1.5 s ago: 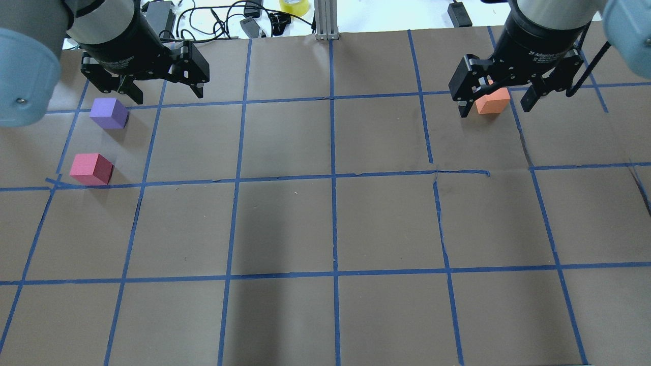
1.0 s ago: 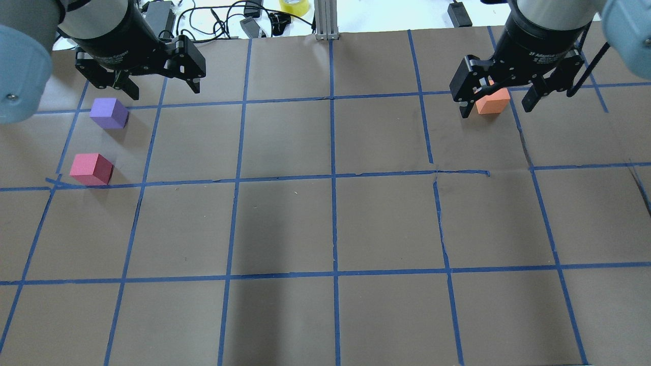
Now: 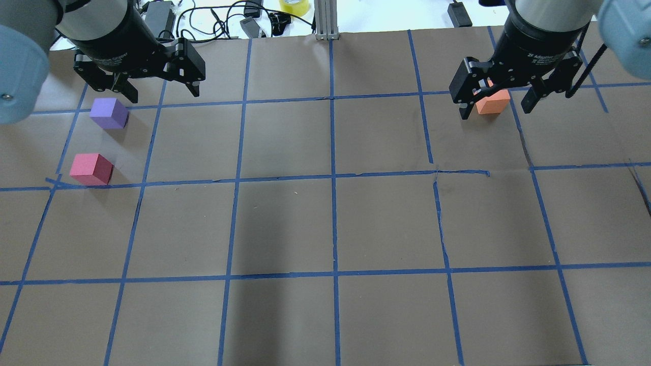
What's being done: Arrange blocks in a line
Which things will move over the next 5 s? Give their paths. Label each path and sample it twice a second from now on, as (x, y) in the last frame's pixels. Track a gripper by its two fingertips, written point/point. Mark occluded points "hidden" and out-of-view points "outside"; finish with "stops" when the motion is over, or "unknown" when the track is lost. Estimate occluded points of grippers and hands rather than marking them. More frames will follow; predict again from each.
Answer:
orange block: (492, 98) (492, 98) (492, 98) (492, 98) (492, 98) (492, 98) (492, 98) (492, 98) (490, 98) (492, 92) (477, 80)
robot's right gripper: (465, 114)/(522, 109) (465, 116)/(522, 111) (468, 115)/(524, 110) (495, 106)/(550, 101) (498, 86)/(546, 82) (493, 78)/(532, 75) (478, 83)/(512, 80) (474, 90)/(507, 87) (473, 96)/(503, 93) (480, 92)/(500, 90) (463, 78)/(484, 76)

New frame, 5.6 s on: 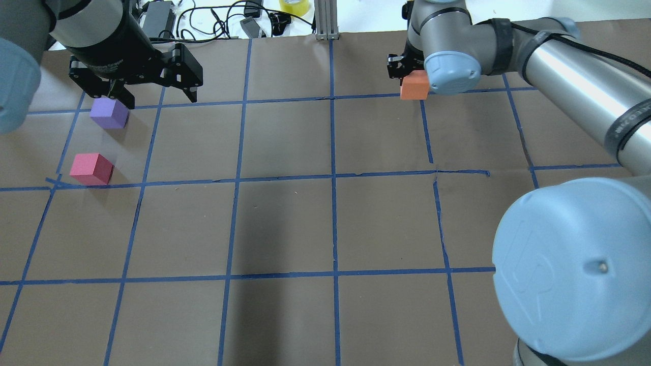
orange block: (414, 84) (362, 103) (327, 120) (318, 129) stops
robot's left gripper: (137, 106)/(193, 99) (137, 106)/(192, 99) (136, 106)/(192, 98) (136, 106)/(192, 99) (136, 106)/(192, 99) (129, 103)/(185, 95) (130, 119)/(180, 109) (150, 134)/(196, 124) (192, 137)/(232, 128) (252, 106)/(289, 98) (286, 113)/(321, 107)
robot's right gripper: (404, 81)/(426, 81) (350, 101)/(371, 101) (319, 118)/(339, 118) (309, 129)/(329, 128) (298, 124)/(331, 122) (299, 109)/(336, 108) (373, 74)/(415, 71) (434, 60)/(483, 55) (441, 63)/(494, 57) stops

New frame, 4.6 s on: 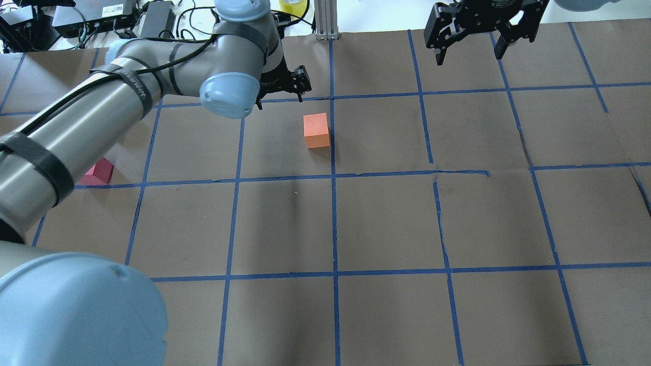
orange block: (316, 131) (316, 131) (316, 131) (316, 131) (317, 131) (312, 127) (268, 121) (182, 117) (140, 122) (112, 125) (94, 128)
robot's left gripper: (262, 106)/(298, 98) (289, 115)/(323, 109) (297, 123)/(330, 117) (303, 132)/(336, 127) (304, 134)/(334, 131) (307, 131)/(327, 130) (266, 123)/(286, 121) (178, 120)/(197, 120) (100, 136)/(119, 135) (85, 133)/(104, 132) (89, 132)/(108, 131)
robot's right gripper: (441, 60)/(495, 55) (441, 62)/(494, 57) (442, 67)/(495, 62) (442, 69)/(494, 64) (440, 69)/(492, 64) (440, 70)/(493, 64) (440, 69)/(493, 64) (440, 71)/(493, 65) stops

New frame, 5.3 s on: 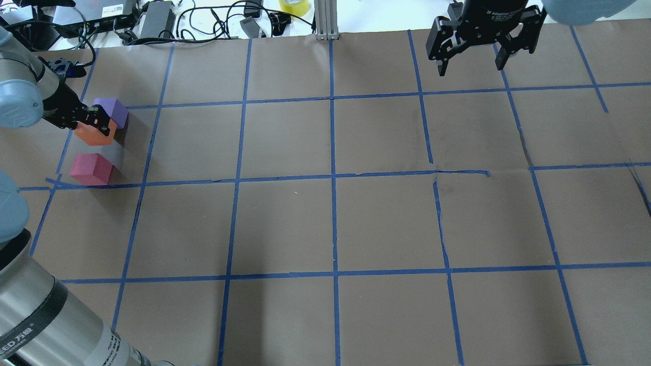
robot's right gripper: (444, 71)/(497, 66) (449, 64)/(503, 59) (448, 58)/(503, 53) (449, 74)/(504, 69) (453, 76)/(509, 70) (455, 79)/(511, 73) (454, 80)/(509, 74) (453, 80)/(509, 74) (454, 78)/(510, 72) (455, 79)/(511, 73) (459, 82)/(516, 75)

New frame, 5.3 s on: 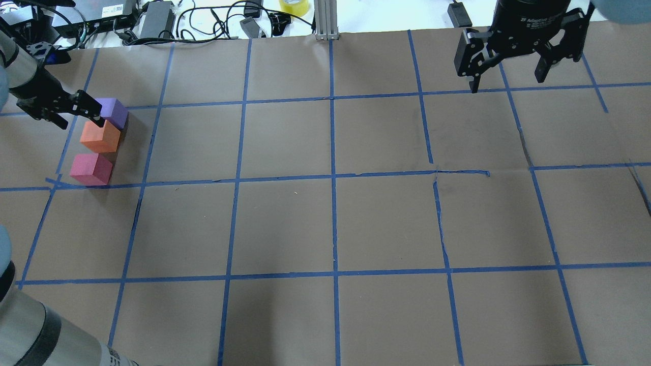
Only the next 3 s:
robot's left gripper: (70, 127)/(104, 125) (51, 128)/(92, 121) (17, 137)/(68, 128) (67, 125)/(120, 115) (137, 109)/(190, 102) (145, 113)/(199, 107) (145, 113)/(200, 107)
robot's right gripper: (475, 88)/(536, 79) (490, 114)/(551, 101) (512, 117)/(575, 97) (511, 109)/(574, 91) (463, 91)/(521, 80) (435, 97)/(490, 84) (434, 102)/(489, 88)

